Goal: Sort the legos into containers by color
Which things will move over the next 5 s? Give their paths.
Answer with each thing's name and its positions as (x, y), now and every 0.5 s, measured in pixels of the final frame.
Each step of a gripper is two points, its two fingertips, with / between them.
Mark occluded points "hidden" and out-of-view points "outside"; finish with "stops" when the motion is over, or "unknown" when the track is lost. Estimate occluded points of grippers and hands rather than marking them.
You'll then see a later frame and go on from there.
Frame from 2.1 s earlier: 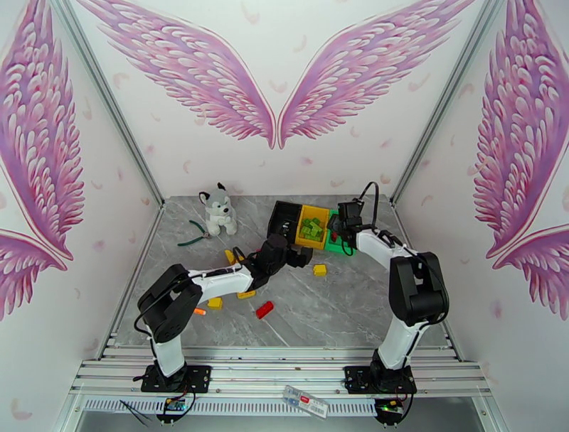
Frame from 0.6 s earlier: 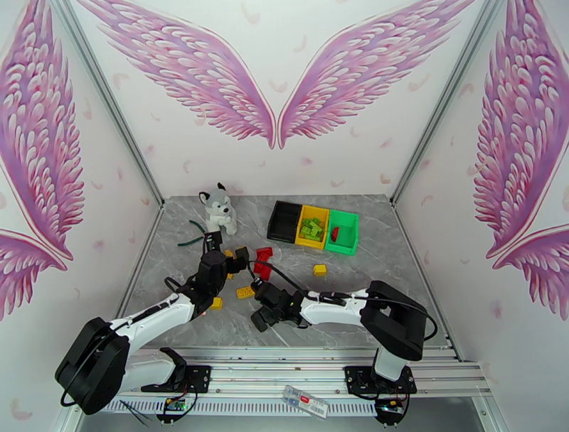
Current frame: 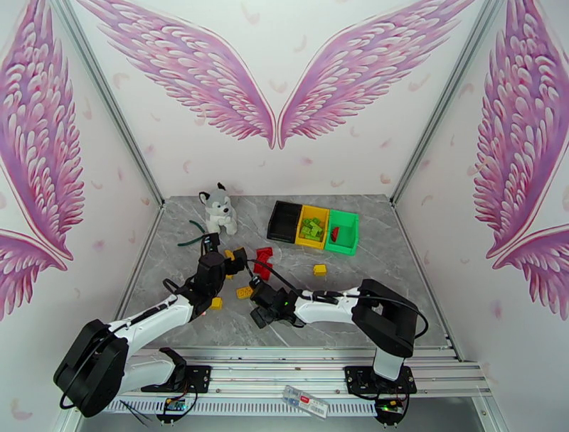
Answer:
left gripper: (243, 250)/(245, 266) (248, 253)/(247, 269) (267, 253)/(264, 269) (296, 251)/(292, 267) (304, 245)/(298, 260) (293, 243)/(289, 259) (278, 243)/(275, 259) (260, 247)/(258, 263) (262, 253)/(258, 270) (271, 253)/(266, 272) (273, 255)/(268, 271)
right gripper: (254, 314)/(261, 325) (263, 301)/(269, 312) (283, 281)/(287, 292) (319, 245)/(319, 257) (332, 223)/(331, 235) (321, 220)/(320, 234) (301, 226)/(300, 241) (277, 243)/(277, 258) (281, 247)/(280, 262) (289, 250)/(288, 265) (300, 251)/(299, 266)

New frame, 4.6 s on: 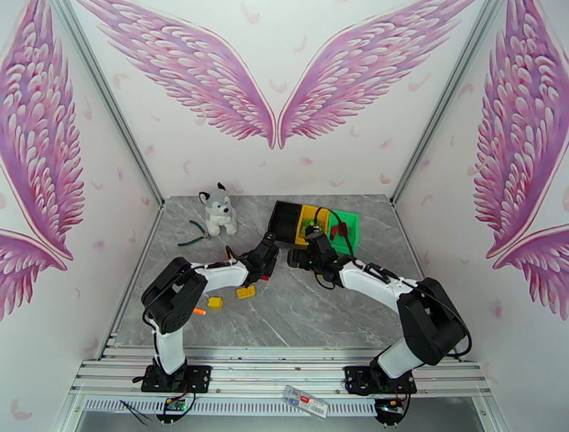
red lego brick: hidden hidden hidden (317, 235) (325, 249) (334, 263) (339, 271) hidden hidden hidden hidden
left gripper: (273, 253)/(268, 272) (272, 256)/(268, 270) (279, 254)/(276, 264) (315, 234)/(312, 244) (323, 233)/(320, 244) (332, 232)/(328, 244) (326, 240)/(321, 253) (297, 260)/(292, 276) (293, 259)/(288, 275) (289, 257)/(284, 273) (285, 256)/(280, 273)
right gripper: (291, 251)/(290, 266) (303, 251)/(302, 266) (317, 253)/(315, 268) (336, 258)/(333, 272) (339, 262)/(335, 276) (342, 266)/(338, 281) (341, 268)/(336, 283) (332, 266)/(328, 280) (332, 264)/(329, 277) (332, 262)/(330, 274) (332, 256)/(331, 267)

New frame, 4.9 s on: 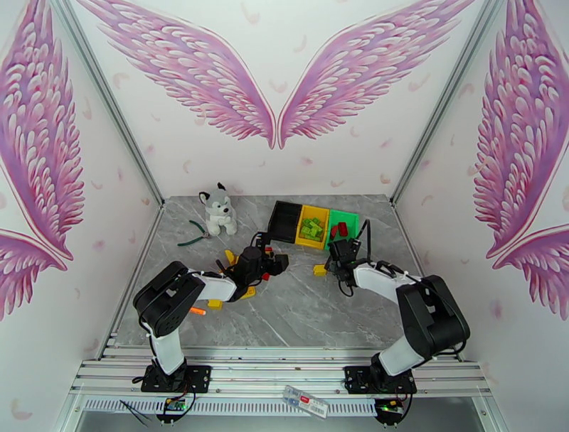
red lego brick: (266, 271) (266, 271) (266, 271) hidden (266, 271) hidden hidden hidden hidden hidden (342, 228)
left gripper: (286, 256)/(281, 272) (280, 258)/(274, 275) (273, 260)/(268, 277) (271, 264)/(266, 281) (272, 270)/(266, 287) (275, 272)/(269, 287) (277, 273)/(272, 287) (280, 275)/(275, 287) (301, 258)/(297, 270) (323, 241)/(319, 252) (340, 228)/(336, 239)
right gripper: (332, 260)/(331, 271) (332, 240)/(332, 252) (333, 220)/(333, 234) (322, 222)/(319, 236) (304, 244)/(302, 260) (306, 248)/(304, 263) (308, 251)/(306, 266) (309, 254)/(308, 269) (323, 247)/(319, 261) (337, 239)/(331, 253) (348, 234)/(340, 247)

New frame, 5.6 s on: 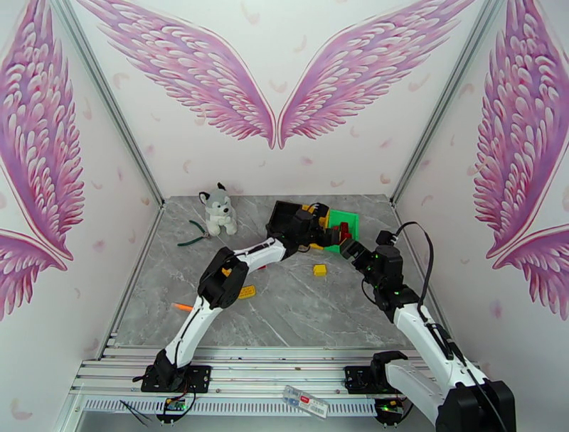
left gripper: (339, 228)/(335, 244) (307, 241)/(302, 255) (274, 250)/(271, 265) (245, 254)/(244, 270) (236, 256)/(236, 273) (239, 256)/(239, 272) (267, 250)/(265, 266) (294, 245)/(289, 261) (287, 247)/(283, 263) (268, 248)/(266, 265) (249, 250)/(249, 266)
right gripper: (348, 239)/(340, 252) (314, 247)/(311, 261) (281, 252)/(280, 266) (253, 254)/(254, 268) (248, 256)/(250, 269) (253, 256)/(257, 267) (288, 242)/(289, 253) (329, 226)/(328, 238) (324, 223)/(323, 237) (296, 230)/(296, 244) (268, 238)/(269, 252)

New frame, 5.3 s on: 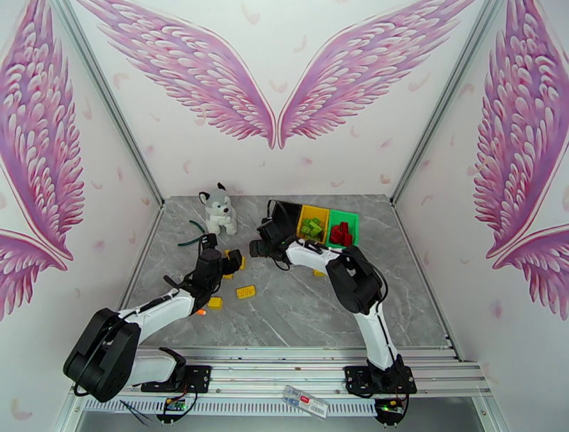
left gripper: (237, 251)/(239, 268) (235, 253)/(235, 270) (240, 253)/(240, 270) (258, 249)/(257, 266) (292, 248)/(288, 263) (308, 249)/(303, 264) (301, 251)/(296, 266) (289, 253)/(285, 270) (284, 256)/(279, 272) (279, 256)/(276, 272) (275, 253)/(272, 270)
right gripper: (252, 242)/(252, 256) (251, 244)/(252, 257) (257, 246)/(259, 256) (277, 242)/(278, 252) (315, 229)/(315, 239) (335, 216)/(333, 229) (327, 218)/(323, 232) (311, 239)/(310, 253) (308, 254)/(307, 269) (308, 263)/(307, 276) (306, 264)/(305, 276)

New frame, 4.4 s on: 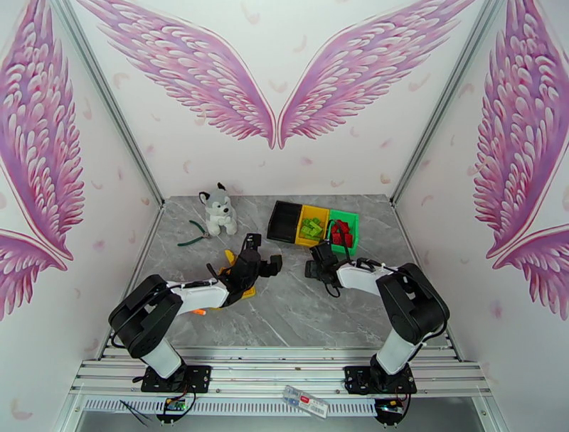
square yellow lego brick: hidden hidden (298, 241) hidden hidden (289, 221) (289, 221) (289, 221) (289, 221) (289, 221) hidden
left gripper: (280, 256)/(276, 273) (276, 254)/(273, 271) (268, 249)/(266, 266) (261, 248)/(260, 265) (252, 252)/(251, 269) (239, 255)/(240, 272) (224, 256)/(227, 272) (218, 258)/(222, 274) (217, 259)/(221, 275) (229, 260)/(230, 277) (253, 250)/(253, 267)
right gripper: (309, 262)/(308, 276) (306, 264)/(305, 276) (291, 246)/(290, 258) (283, 221)/(282, 233) (279, 217)/(278, 232) (259, 243)/(260, 257) (240, 275)/(244, 290) (232, 290)/(237, 305) (232, 292)/(238, 306) (239, 283)/(244, 295) (269, 238)/(270, 250)

